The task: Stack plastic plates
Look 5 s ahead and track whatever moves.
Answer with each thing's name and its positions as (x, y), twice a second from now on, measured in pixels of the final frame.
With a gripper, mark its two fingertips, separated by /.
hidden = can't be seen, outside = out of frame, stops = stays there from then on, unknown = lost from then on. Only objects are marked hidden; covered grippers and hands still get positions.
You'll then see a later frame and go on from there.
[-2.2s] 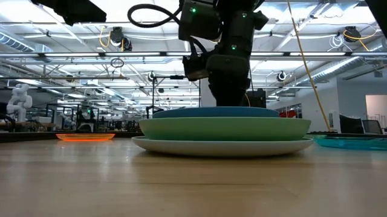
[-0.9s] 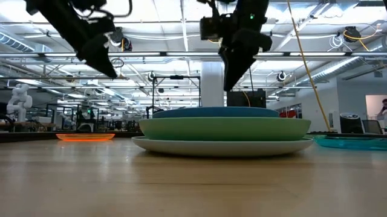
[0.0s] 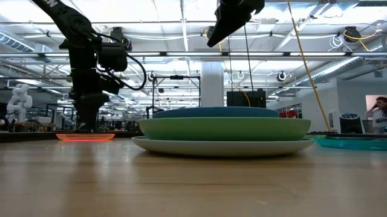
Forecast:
robot's left gripper: (90, 127)/(92, 129) (97, 126)/(99, 127) (96, 126)/(99, 127) (99, 126)/(100, 126) (102, 125)/(103, 125) (103, 124)/(103, 124) (101, 124)/(106, 125) (102, 132)/(107, 134) (98, 137)/(102, 140) stops
robot's right gripper: (209, 47)/(209, 47) (214, 53)/(214, 53) (208, 48)/(208, 48) (209, 50)/(209, 50) stops

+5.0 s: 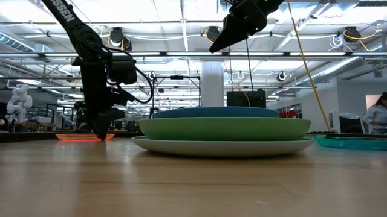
robot's left gripper: (100, 138)/(103, 140) (100, 139)/(101, 140) (98, 139)/(99, 140) (99, 131)/(99, 132) (112, 119)/(112, 119) (101, 120)/(101, 120) (97, 122)/(98, 124) (99, 130)/(104, 132) (96, 131)/(102, 133) (97, 132)/(103, 134) (96, 139)/(101, 141)

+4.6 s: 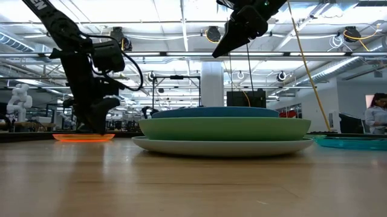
orange translucent plate: (83, 137) (83, 137) (85, 137) (86, 136) (86, 134) (96, 126) (112, 109) (167, 56) (188, 77) (206, 102) (215, 115)
robot's left gripper: (97, 133)/(103, 135) (96, 139)/(101, 141) (98, 139)/(100, 140) (98, 140)/(99, 140) (96, 138)/(96, 138) (107, 124)/(107, 124) (118, 101)/(118, 101) (155, 42)/(155, 42) (188, 43)/(188, 43) (193, 72)/(191, 72) (191, 67)/(188, 67)
robot's right gripper: (213, 56)/(213, 56) (213, 56)/(213, 56) (213, 56)/(213, 56) (213, 56)/(213, 56) (213, 56)/(213, 56) (215, 58)/(215, 58) (225, 66)/(225, 66) (267, 71)/(267, 71) (293, 49)/(293, 49) (291, 42)/(291, 42) (282, 45)/(282, 45)

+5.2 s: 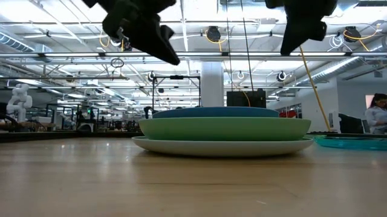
robot's left gripper: (177, 63)/(174, 63) (143, 36)/(141, 35) (115, 39)/(113, 38) stops
robot's right gripper: (281, 55)/(281, 55) (313, 91)/(313, 91) (289, 101)/(290, 101) (288, 102)/(294, 102) (326, 120)/(335, 118) (342, 140)/(351, 137) (336, 141)/(345, 139) (320, 132)/(329, 131) (325, 139)/(333, 138) (325, 143)/(328, 142) (324, 140)/(324, 140)

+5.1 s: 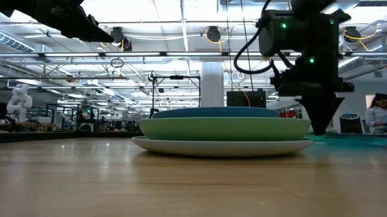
teal translucent plate: (349, 140) (284, 96) (227, 76) (220, 69) (226, 68) (221, 92) hidden hidden hidden hidden hidden
robot's right gripper: (320, 134)/(320, 134) (273, 84)/(273, 84) (221, 51)/(221, 51) (227, 39)/(227, 39) (234, 31)/(234, 32) (234, 29)/(233, 34) (227, 36)/(227, 43) (206, 79)/(208, 79) (240, 115)/(245, 115) (259, 123)/(265, 123) (263, 130)/(270, 130)

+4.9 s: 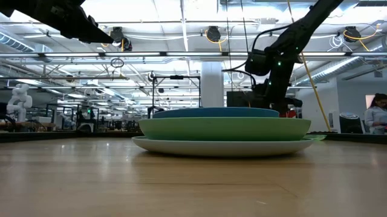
light green translucent plate: (300, 138) (304, 138) (304, 138) (304, 138) (294, 130) (274, 119) (254, 107) (216, 68) (215, 71) hidden hidden
robot's right gripper: (262, 126)/(269, 126) (265, 138)/(272, 138) (273, 133)/(280, 132) (274, 140)/(281, 138) (275, 140)/(277, 139) (268, 131)/(268, 131) (245, 105)/(245, 105) (212, 37)/(212, 37) (217, 40)/(217, 40) (226, 59)/(225, 64) (308, 65)/(305, 74)

